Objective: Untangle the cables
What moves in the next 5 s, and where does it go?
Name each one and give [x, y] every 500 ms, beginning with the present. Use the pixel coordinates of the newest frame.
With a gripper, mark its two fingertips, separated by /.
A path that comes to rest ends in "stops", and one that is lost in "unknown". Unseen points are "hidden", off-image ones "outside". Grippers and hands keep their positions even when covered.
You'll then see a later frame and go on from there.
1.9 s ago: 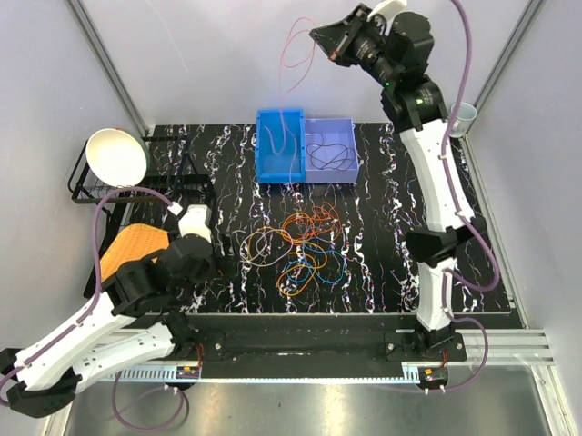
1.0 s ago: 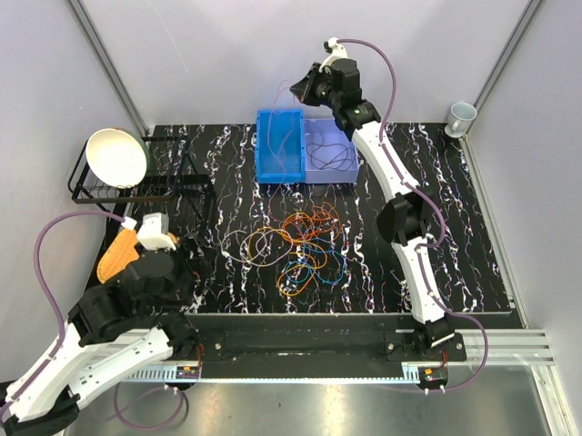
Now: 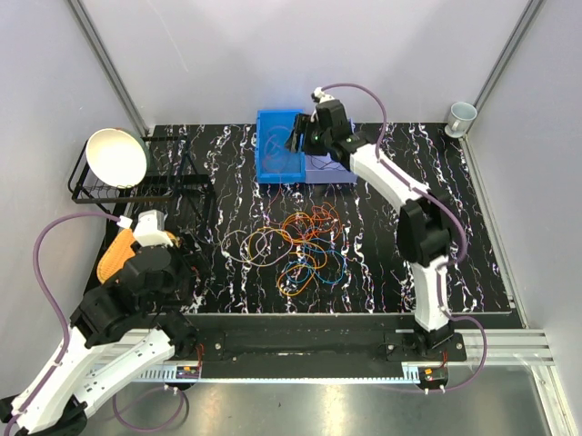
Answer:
pink cable: [276, 168] [276, 168] [276, 168] [276, 168] [276, 168] [276, 168] [276, 162] [272, 139] [282, 139] [278, 143] [277, 145]
robot's right gripper: [287, 147]/[304, 148] [277, 180]/[291, 183] [274, 189]/[288, 192] [275, 189]/[284, 191] [279, 188]/[279, 188] [280, 186]/[280, 186] [270, 148]/[270, 148] [269, 86]/[269, 86] [280, 81]/[280, 81] [282, 84]/[282, 84] [282, 99]/[282, 99]

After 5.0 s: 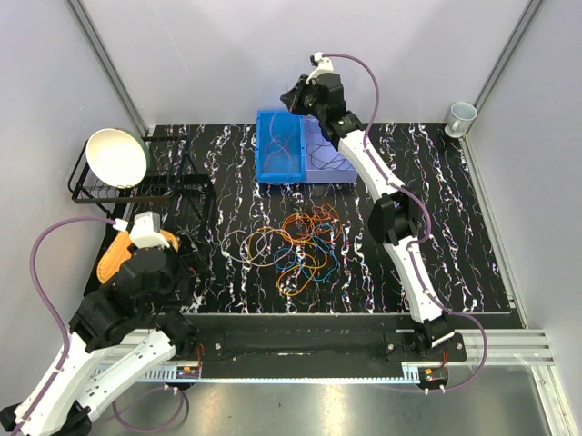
pink cable: [277, 145] [277, 144] [277, 139] [280, 133] [282, 121] [281, 138] [281, 148] stops
robot's left gripper: [177, 253]/[208, 245] [177, 252]/[209, 244] [178, 252]/[209, 244] [177, 252]/[209, 244] [177, 252]/[209, 244] [177, 252]/[209, 244] [177, 252]/[209, 244] [177, 253]/[209, 244] [177, 252]/[209, 244] [203, 243]/[235, 237] [225, 244]/[257, 242]
robot's right gripper: [282, 98]/[282, 98] [282, 94]/[282, 94] [282, 85]/[282, 85] [287, 74]/[287, 74] [289, 60]/[289, 60] [286, 89]/[286, 89] [281, 120]/[281, 120] [272, 131]/[287, 134] [285, 116]/[303, 120] [310, 149]/[332, 153] [324, 194]/[346, 198]

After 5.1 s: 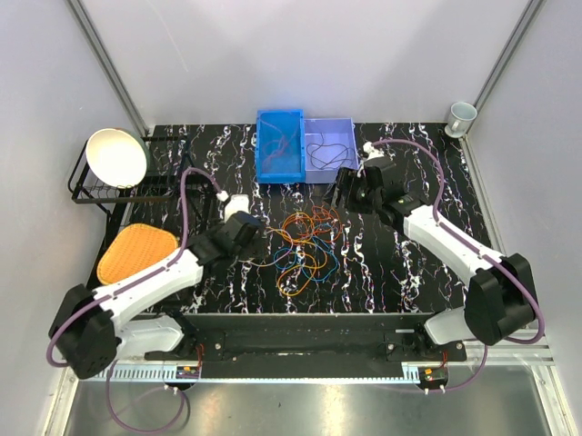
white cable: [252, 248] [252, 248] [252, 248] [252, 248] [254, 247] [262, 239] [283, 206] [286, 195] [285, 194] stops
robot's left gripper: [230, 245]/[261, 244] [260, 235]/[286, 239] [281, 236]/[297, 239] [285, 239]/[297, 241] [292, 240]/[292, 240] [294, 222]/[294, 222] [301, 170]/[301, 170] [285, 154]/[285, 154] [294, 166]/[294, 166] stops
robot's right gripper: [325, 199]/[346, 203] [328, 213]/[349, 217] [331, 220]/[352, 223] [332, 222]/[353, 226] [332, 223]/[353, 226] [332, 223]/[353, 227] [329, 224]/[350, 227] [317, 221]/[333, 223] [301, 223]/[312, 226] [295, 221]/[305, 224] [291, 218]/[302, 219]

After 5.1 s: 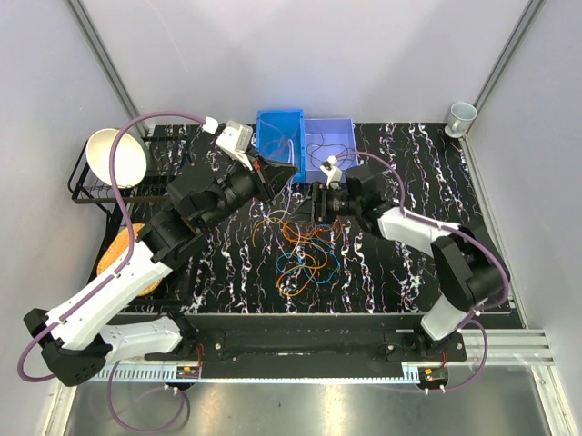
white cable: [283, 191] [284, 193] [286, 208] [286, 197] [288, 138] [290, 114] [289, 102] [290, 121] [290, 109] [287, 69] [288, 95]
robot's left gripper: [296, 167]/[296, 167] [298, 169]/[298, 169] [299, 178]/[300, 179] [261, 192]/[290, 203] [209, 231]/[241, 235] [198, 244]/[231, 246] stops
robot's right gripper: [289, 219]/[300, 220] [283, 218]/[288, 218] [282, 216]/[282, 216] [292, 159]/[292, 159] [297, 93]/[297, 93] [295, 60]/[295, 60] [293, 55]/[293, 55] [290, 80]/[290, 80] [292, 69]/[292, 69] [300, 14]/[300, 14] [288, 51]/[288, 51]

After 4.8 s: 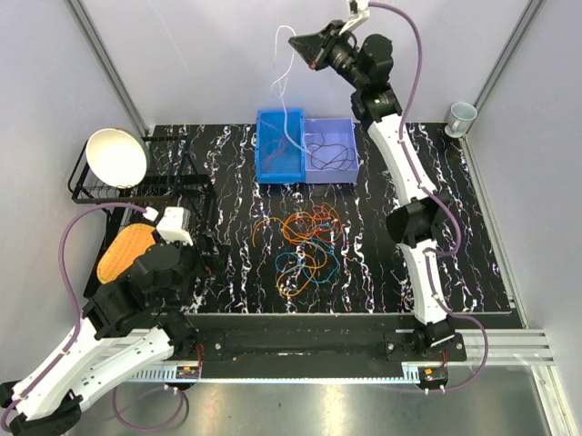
white cable: [287, 93] [288, 102] [282, 118] [273, 114] [263, 107] [270, 112] [278, 132] [278, 145] stops
robot's left gripper: [197, 243]/[229, 245] [197, 243]/[229, 245] [197, 243]/[229, 245] [196, 242]/[229, 244] [196, 242]/[229, 244] [197, 242]/[229, 244] [195, 242]/[228, 243] [196, 242]/[228, 243] [196, 242]/[228, 243] [198, 242]/[230, 243] [215, 242]/[246, 239]
robot's right gripper: [290, 40]/[290, 40] [286, 60]/[286, 60] [275, 84]/[275, 84] [256, 46]/[256, 46] [257, 37]/[257, 37] [271, 76]/[271, 76] [279, 106]/[279, 106] [277, 117]/[285, 116] [278, 102]/[299, 101] [301, 129]/[324, 129] [317, 177]/[343, 179]

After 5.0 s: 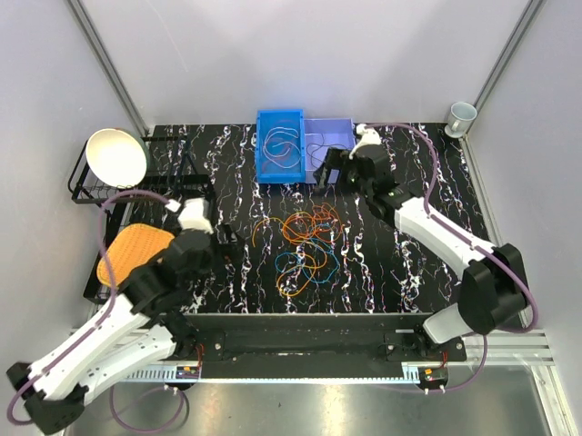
blue cable: [307, 262] [307, 262] [307, 262] [307, 262] [307, 262] [307, 261] [307, 260] [308, 246] [291, 247] [282, 248] [284, 248]
robot's left gripper: [212, 242]/[243, 239] [248, 240]/[275, 240] [274, 250]/[295, 252] [288, 251]/[306, 253] [292, 253]/[308, 255] [291, 256]/[301, 257] [297, 254]/[297, 254] [295, 224]/[295, 224] [281, 227]/[281, 227] [267, 225]/[267, 225] [274, 228]/[274, 228]
robot's right gripper: [316, 174]/[343, 176] [322, 208]/[348, 212] [326, 214]/[351, 219] [327, 219]/[353, 223] [327, 219]/[353, 223] [327, 219]/[353, 224] [328, 221]/[353, 225] [326, 204]/[350, 201] [316, 204]/[329, 203] [301, 203]/[313, 204] [277, 221]/[289, 223]

